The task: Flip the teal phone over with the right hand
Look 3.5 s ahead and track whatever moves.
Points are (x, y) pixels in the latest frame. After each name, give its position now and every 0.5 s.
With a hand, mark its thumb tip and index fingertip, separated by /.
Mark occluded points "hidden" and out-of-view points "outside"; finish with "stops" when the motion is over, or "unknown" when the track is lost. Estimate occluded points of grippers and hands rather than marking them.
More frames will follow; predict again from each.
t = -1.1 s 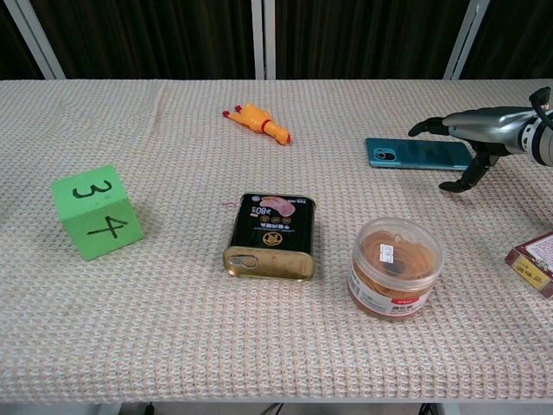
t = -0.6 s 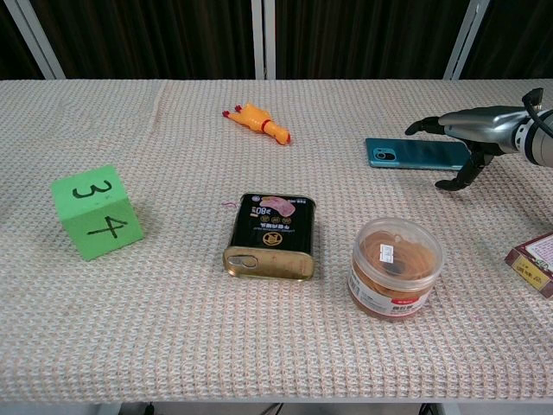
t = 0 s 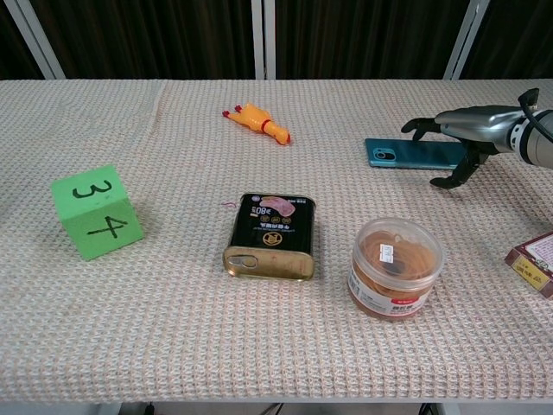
teal phone: (418, 154) (415, 151) (412, 146) (409, 144) (419, 136) (426, 146) (420, 157) (417, 157)
right robot hand: (431, 182)/(403, 131) (425, 178)/(398, 129) (418, 171)/(394, 134) (411, 159)/(390, 135) (419, 135)/(400, 123) (424, 140)/(406, 129) (422, 151)/(396, 119) (451, 141)/(424, 82)

